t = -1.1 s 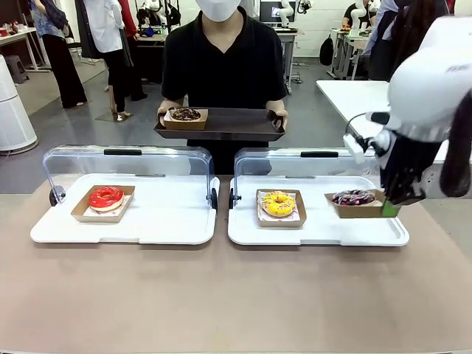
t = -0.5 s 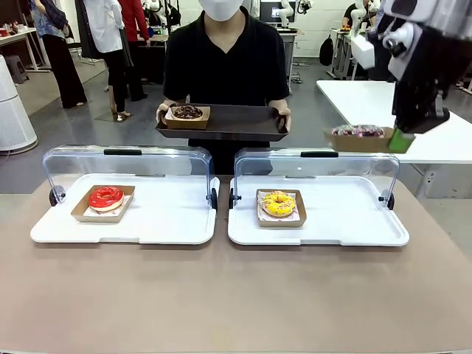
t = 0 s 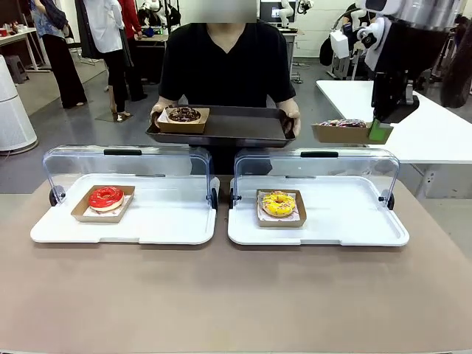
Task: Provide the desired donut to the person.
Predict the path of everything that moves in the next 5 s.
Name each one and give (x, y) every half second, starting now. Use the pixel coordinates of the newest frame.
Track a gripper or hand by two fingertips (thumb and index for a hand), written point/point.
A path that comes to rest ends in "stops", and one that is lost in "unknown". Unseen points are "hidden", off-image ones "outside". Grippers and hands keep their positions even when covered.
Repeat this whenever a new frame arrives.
white-drizzled donut in cardboard box: (353, 132) (354, 128) (354, 128) (353, 126) (308, 97) (274, 101) (250, 115) (244, 125) (239, 134) stops
chocolate sprinkle donut in cardboard box: (183, 119) (177, 131) (176, 131) (176, 131) (177, 128) (177, 127) (176, 126) (175, 128) (174, 130) stops
black serving tray: (221, 127) (219, 136) (218, 136) (218, 136) (219, 134) (219, 133) (218, 132) (216, 134) (215, 135) stops
hand on the left: (156, 110)/(154, 125) (148, 120)/(147, 136) (147, 119)/(146, 136) (147, 119)/(145, 136) (148, 117)/(146, 133) (148, 115)/(147, 132) (147, 115)/(146, 132) (145, 117)/(145, 133) (143, 118)/(143, 135) stops
robot's right gripper: (374, 138)/(375, 138) (377, 134)/(377, 134) (377, 134)/(377, 134) (377, 134)/(377, 134) (337, 102)/(337, 102) (279, 109)/(279, 109) (266, 129)/(266, 129) (259, 136)/(261, 154) (261, 130)/(263, 152) (259, 129)/(262, 152) (263, 130)/(266, 152)

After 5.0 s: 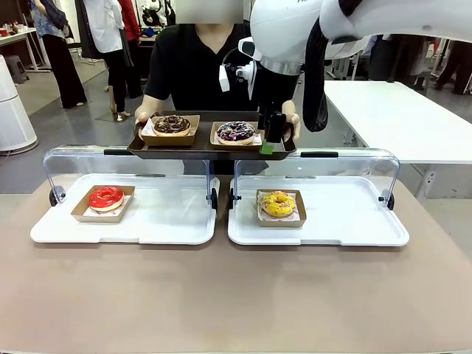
white-drizzled donut in cardboard box: (236, 136) (245, 132) (275, 122) (305, 111) (329, 100) (344, 95) (366, 98) (384, 105) (401, 111) (404, 115) (405, 116)
chocolate sprinkle donut in cardboard box: (170, 131) (178, 127) (214, 120) (255, 113) (299, 109) (338, 107) (374, 111) (393, 119) (410, 125) (414, 129) (415, 130)
black serving tray: (212, 136) (219, 133) (251, 125) (282, 115) (311, 106) (337, 104) (365, 107) (384, 115) (400, 121) (403, 124) (403, 125)
hand on the left: (141, 119)/(140, 136) (147, 116)/(147, 132) (186, 113)/(186, 132) (228, 111)/(233, 124) (281, 109)/(285, 117) (336, 111)/(339, 118) (378, 116)/(381, 123) (398, 124)/(401, 131) (418, 134)/(424, 142) (422, 137)/(430, 146) (423, 138)/(431, 147)
hand on the right: (291, 120)/(291, 137) (293, 117)/(294, 133) (307, 107)/(309, 121) (318, 96)/(326, 106) (324, 88)/(332, 93) (322, 85)/(331, 85) (333, 89)/(342, 88) (351, 95)/(361, 96) (367, 102)/(378, 101) (370, 106)/(381, 105) (370, 107)/(382, 105)
robot's right gripper: (263, 130)/(266, 152) (358, 109)/(372, 135) (427, 134)/(443, 161) (426, 134)/(441, 161) (426, 134)/(441, 161) (426, 134)/(441, 161) (418, 136)/(433, 160) (409, 118)/(427, 141) (443, 119)/(459, 140) (457, 139)/outside (457, 139)/outside

